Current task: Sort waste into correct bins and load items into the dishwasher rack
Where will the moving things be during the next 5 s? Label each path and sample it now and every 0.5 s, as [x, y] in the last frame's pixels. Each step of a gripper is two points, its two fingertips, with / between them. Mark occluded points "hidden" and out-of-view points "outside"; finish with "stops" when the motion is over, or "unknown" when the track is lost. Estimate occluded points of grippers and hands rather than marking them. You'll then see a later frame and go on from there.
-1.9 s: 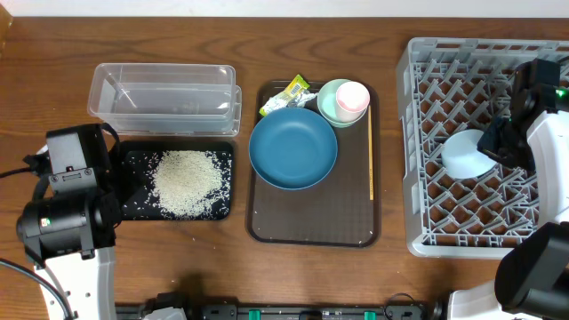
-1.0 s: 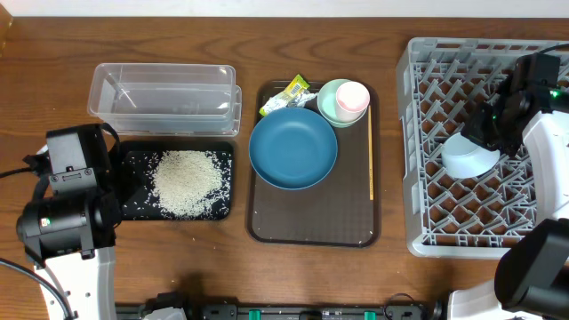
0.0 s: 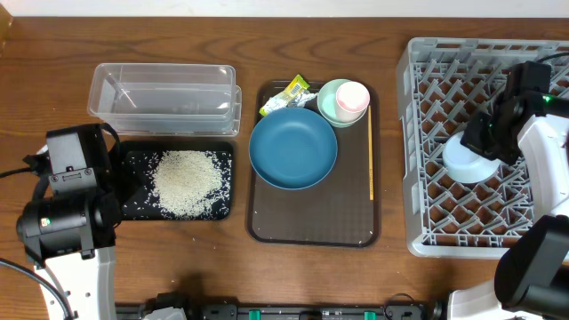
light blue bowl: [471, 157] [472, 153] [477, 157] [483, 164] [482, 164] [482, 164] [482, 164] [481, 164] [476, 156] stops
right gripper: [470, 148]/[476, 140] [476, 148]/[481, 140] [484, 151]/[488, 142] [492, 155]/[496, 146] [485, 164]/[471, 142] [429, 135]/[429, 110] [418, 137]/[420, 123] [415, 133]/[420, 124] [413, 124]/[418, 116] [413, 126]/[417, 116] [413, 96]/[413, 75]

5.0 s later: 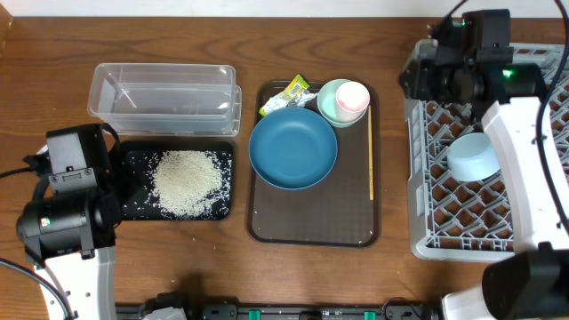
dark blue plate: [293, 148] [293, 148] [293, 148] [293, 148] [299, 153] [300, 117] [461, 68] [514, 59] [525, 76] [535, 92] [537, 118]
right gripper: [413, 96]/[413, 75] [311, 137]/[300, 117] [270, 181]/[254, 165] [269, 181]/[258, 169] [268, 180]/[262, 174] [267, 144]/[261, 137] [445, 58]/[441, 51] [514, 47]/[516, 42] [532, 65]/[536, 59] [559, 89]/[560, 81] outside

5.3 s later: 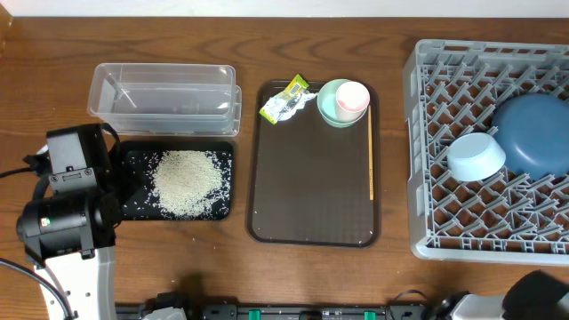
pink cup: [351, 100] [351, 100] [351, 100] [351, 100] [351, 100] hidden hidden [534, 119] [533, 139] [533, 159] [528, 169]
right gripper: outside outside [331, 107]/[351, 100] [335, 108]/[351, 101] [338, 107]/[351, 101] [357, 86]/[370, 81] [462, 87]/[473, 81] [538, 109]/[547, 102] [542, 137]/[549, 129] [546, 165]/[551, 156] [541, 178]/[546, 170]

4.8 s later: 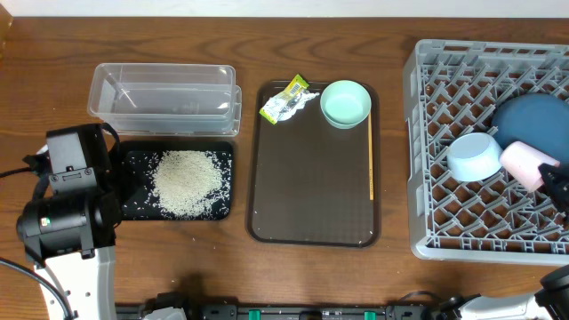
pink cup: [528, 166] [527, 172] [526, 178] hidden hidden hidden [523, 206] stops
mint green bowl: [345, 104] [345, 104] [345, 104] [345, 104] [345, 104] [345, 104] [345, 104] [364, 91] [397, 70] [545, 100] [567, 155]
right gripper: [541, 174]/[546, 165] [541, 183]/[547, 176] [540, 192]/[548, 186] [509, 178]/[516, 169] [445, 138]/[448, 123] [381, 98]/[381, 76] [337, 103]/[343, 90] [343, 97]/[352, 89] [376, 72]/[384, 65] [530, 71]/[539, 64] outside

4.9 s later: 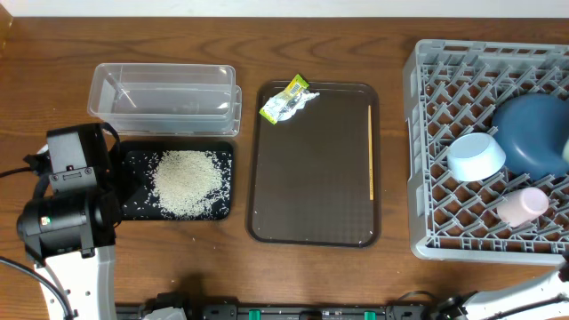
mint green bowl: [567, 151] [567, 182] [567, 191] [567, 201] [566, 208] stops
right gripper: outside outside outside outside outside [507, 108]/[507, 85] [407, 122]/[420, 115] [363, 132]/[380, 132] [362, 135]/[377, 135] [362, 138]/[374, 138] [363, 139]/[368, 139]

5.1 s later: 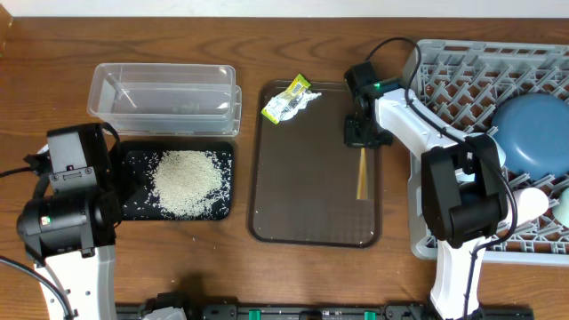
wooden chopstick: [364, 151] [385, 121] [421, 117] [429, 138] stops
left gripper: [135, 176]/[135, 188] [135, 176]/[135, 188] [135, 176]/[135, 188] [135, 176]/[135, 188] [135, 176]/[135, 188] [135, 176]/[135, 188] [135, 176]/[135, 188] [139, 171]/[136, 185] [166, 168]/[157, 186] [207, 158]/[197, 179] [244, 114]/[244, 135]
right gripper: [363, 139]/[367, 139] [383, 106]/[389, 106] [427, 96]/[431, 89] [439, 108]/[443, 92] [432, 116]/[437, 95] [451, 149]/[455, 127] [444, 185]/[449, 162] stops

